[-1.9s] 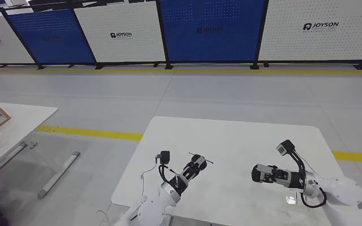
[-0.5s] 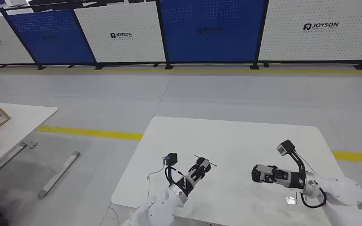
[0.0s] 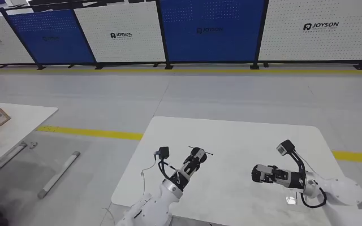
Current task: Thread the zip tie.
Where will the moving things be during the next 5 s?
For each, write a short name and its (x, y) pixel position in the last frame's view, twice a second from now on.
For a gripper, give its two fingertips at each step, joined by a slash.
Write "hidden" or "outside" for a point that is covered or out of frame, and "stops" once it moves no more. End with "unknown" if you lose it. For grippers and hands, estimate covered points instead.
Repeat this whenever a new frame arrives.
black zip tie: (201, 150) (181, 140) (198, 155) (198, 159) (197, 163) stops
robot's left gripper: (203, 148)/(203, 148) (184, 137)/(184, 137) (201, 154)/(201, 154) (201, 159)/(201, 159) (200, 162)/(200, 162) stops
robot's right gripper: (257, 166)/(251, 173) (257, 166)/(251, 173) (257, 166)/(251, 173) (257, 166)/(251, 173) (257, 166)/(251, 173) (257, 166)/(251, 173) (257, 176)/(263, 178) (260, 179)/(271, 180) (266, 173)/(294, 179) (270, 168)/(300, 179) (273, 173)/(305, 184)

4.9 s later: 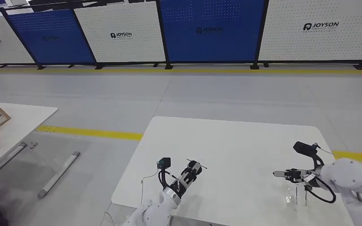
robot's right gripper: (273, 173)/(305, 184) (281, 173)/(315, 184) (281, 176)/(314, 185) (277, 181)/(311, 189) (277, 182)/(310, 188) (277, 182)/(310, 187) (286, 181)/(321, 188) (283, 182)/(318, 189) (284, 181)/(318, 188) (292, 187)/(305, 190) (291, 189)/(302, 191)

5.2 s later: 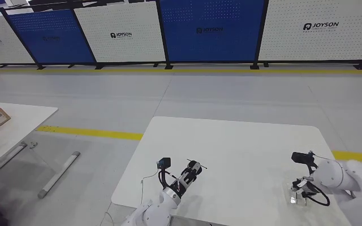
black zip tie: (197, 163) (197, 163) (197, 163) (197, 163) (197, 163) (198, 164) (205, 166) (212, 174) (211, 172) (206, 168) (206, 168)
black zip tie: (296, 192) (296, 191) (299, 185) (303, 179) (296, 176) (290, 174) (290, 174) (290, 174) (286, 172) (281, 170) (273, 174)
robot's left gripper: (199, 162)/(199, 162) (199, 162)/(199, 162) (199, 162)/(199, 162) (199, 162)/(199, 162) (199, 162)/(199, 162) (199, 162)/(199, 162) (211, 169)/(212, 169) (216, 174)/(216, 174) (209, 168)/(209, 168) stops
robot's right gripper: (290, 189)/(302, 192) (295, 189)/(295, 189) (297, 183)/(297, 183) (302, 176)/(302, 176) (291, 165)/(292, 166) (287, 170)/(287, 170) (287, 170)/(287, 170) (287, 170)/(287, 170) (287, 170)/(287, 170) (278, 165)/(279, 165) (270, 169)/(270, 169)

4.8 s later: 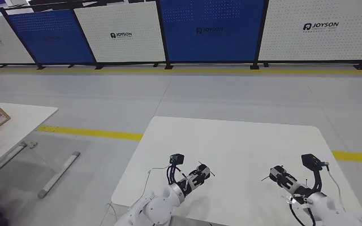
black zip tie: (206, 168) (206, 168) (206, 168) (206, 167) (209, 163) (212, 163) stops
black zip tie: (273, 174) (273, 173) (257, 172) (257, 172) (257, 172) (253, 171) (249, 170) (255, 170) (264, 169) (262, 170) (253, 172)
robot's left gripper: (209, 168)/(210, 168) (209, 168)/(210, 168) (209, 168)/(210, 168) (209, 168)/(210, 168) (214, 162)/(215, 162) stops
robot's right gripper: (270, 169)/(270, 169) (270, 168)/(270, 168) (255, 168)/(255, 168) (255, 168)/(255, 168) (255, 168)/(255, 168) (249, 166)/(249, 166) (247, 165)/(247, 165) (251, 163)/(251, 164) (265, 164)/(265, 164) (262, 167)/(262, 167) (258, 170)/(258, 170)

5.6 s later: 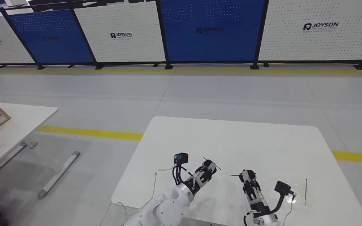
black zip tie: (243, 175) (244, 173) (238, 168) (234, 167) (233, 167) (233, 166) (232, 165) (230, 164) stops
robot's right gripper: (243, 169)/(243, 170) (243, 169)/(243, 170) (235, 161)/(235, 161) (235, 161)/(235, 161) (233, 163)/(233, 163) (232, 161)/(232, 161) (233, 160)/(233, 160) (230, 159)/(230, 159) stops

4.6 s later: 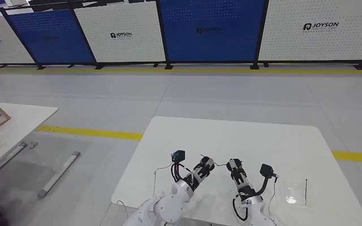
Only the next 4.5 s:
robot's left gripper: (212, 159)/(212, 158) (215, 159)/(215, 159) (211, 160)/(215, 158) (213, 162)/(217, 160) (216, 162)/(217, 162) (220, 164)/(220, 164) (220, 164)/(221, 164) (214, 162)/(221, 161) (217, 163)/(217, 163) (212, 157)/(212, 157)

